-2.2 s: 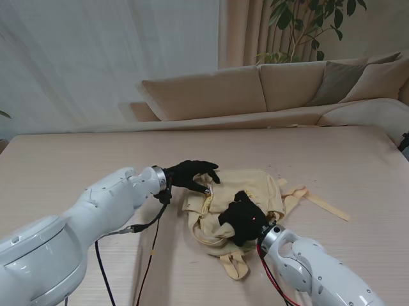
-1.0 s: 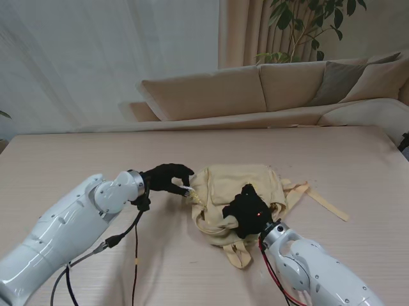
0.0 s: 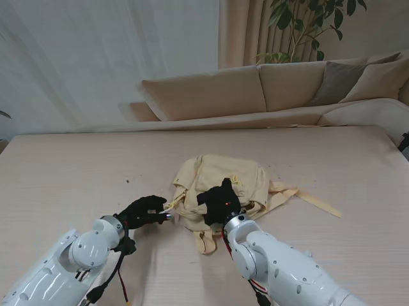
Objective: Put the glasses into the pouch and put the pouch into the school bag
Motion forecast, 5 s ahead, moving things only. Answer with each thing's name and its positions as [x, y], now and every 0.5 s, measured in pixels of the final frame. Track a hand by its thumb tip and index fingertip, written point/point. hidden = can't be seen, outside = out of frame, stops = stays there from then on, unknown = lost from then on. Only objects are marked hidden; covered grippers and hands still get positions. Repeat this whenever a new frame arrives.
beige school bag: [221, 194] [214, 204] [214, 204] [214, 204] [220, 202] [233, 202] [235, 213] [233, 217] [233, 219] [233, 221] [238, 220]
left robot hand: [170, 217]/[162, 210] [170, 220]/[160, 213] [170, 220]/[160, 213] [172, 219]/[163, 211] [176, 211]/[168, 205] [180, 198]/[173, 192] [183, 194]/[176, 189] [179, 202]/[171, 196] [178, 204]/[169, 199] [177, 204]/[169, 198] [173, 207]/[164, 201]
right robot hand: [204, 217]/[199, 203] [194, 218]/[188, 199] [200, 192]/[196, 170] [209, 183]/[211, 159] [224, 182]/[230, 161] [247, 183]/[255, 162] [260, 189]/[272, 165] [239, 193]/[226, 169] [231, 195]/[211, 170] [229, 196]/[214, 177] [235, 191]/[223, 173]

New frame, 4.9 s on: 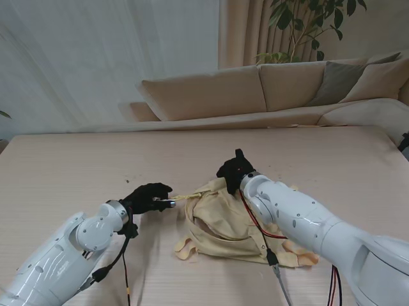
beige school bag: [235, 221] [247, 216] [247, 216] [247, 216] [247, 215] [248, 212] [255, 206] [257, 208] stops
left robot hand: [174, 204]/[166, 198] [167, 217]/[158, 210] [171, 215]/[162, 208] [176, 212]/[167, 206] [174, 211]/[165, 205] [174, 206]/[166, 199] [181, 197]/[173, 190] [179, 227]/[170, 219] [183, 216]/[175, 208] [181, 214]/[173, 206] [180, 213]/[171, 206]
right robot hand: [231, 193]/[218, 175] [251, 183]/[244, 164] [236, 187]/[228, 169] [220, 191]/[210, 174] [219, 194]/[209, 179] [222, 188]/[213, 174] [231, 178]/[230, 160] [236, 177]/[236, 158] [235, 178]/[237, 154] [231, 180]/[228, 157] [223, 183]/[217, 167]

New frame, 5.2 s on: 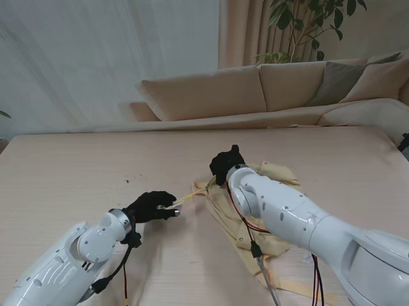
beige school bag: [255, 210] [258, 208] [259, 210] [253, 213] [249, 212] [248, 213] [248, 215] [254, 211] [252, 211] [247, 212] [242, 214]
left robot hand: [179, 212]/[171, 205] [184, 188]/[176, 181] [194, 216]/[187, 205] [176, 235]/[168, 223] [176, 223]/[169, 212] [177, 219]/[170, 209] [178, 216]/[171, 206] [182, 198]/[175, 190] [180, 213]/[174, 202] [174, 219]/[169, 207] [167, 218]/[163, 206]
right robot hand: [219, 184]/[213, 171] [231, 174]/[231, 157] [237, 173]/[238, 157] [240, 175]/[242, 159] [237, 177]/[233, 152] [229, 183]/[222, 163] [220, 190]/[211, 175] [228, 182]/[224, 164] [230, 180]/[230, 160] [230, 180]/[227, 158] [231, 180]/[223, 155]

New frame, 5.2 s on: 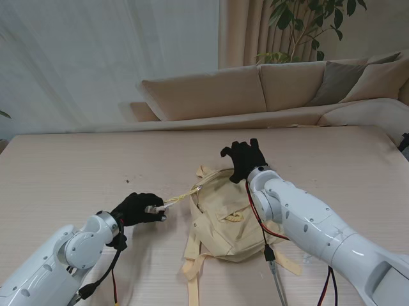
beige school bag: [240, 214] [240, 214] [241, 214] [241, 214] [230, 218] [225, 220] stops
left robot hand: [165, 218]/[160, 205] [168, 216]/[163, 204] [171, 213]/[165, 201] [166, 211]/[161, 199] [169, 211]/[164, 198] [157, 213]/[153, 201] [147, 221]/[146, 210] [164, 238]/[164, 223] [177, 217]/[175, 203] [183, 205]/[178, 192] [181, 183]/[185, 166]
right robot hand: [231, 180]/[222, 154] [214, 189]/[205, 167] [208, 193]/[199, 176] [209, 193]/[202, 175] [212, 191]/[206, 172] [213, 188]/[208, 172] [213, 187]/[209, 173] [216, 187]/[214, 172] [217, 188]/[211, 172] [212, 185]/[207, 169] [206, 173]/[201, 149]

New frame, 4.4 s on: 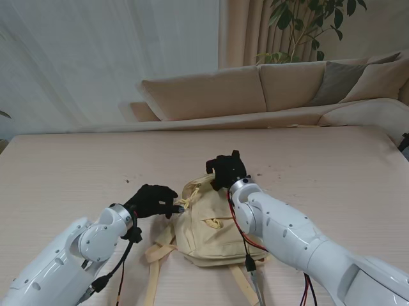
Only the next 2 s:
left robot hand: [183, 209]/[176, 196] [183, 183]/[188, 166] [166, 180]/[167, 163] [168, 185]/[169, 170] [169, 188]/[170, 173]
right robot hand: [214, 187]/[209, 172] [203, 172]/[197, 149] [228, 179]/[225, 151] [234, 186]/[234, 161] [237, 190]/[238, 166]

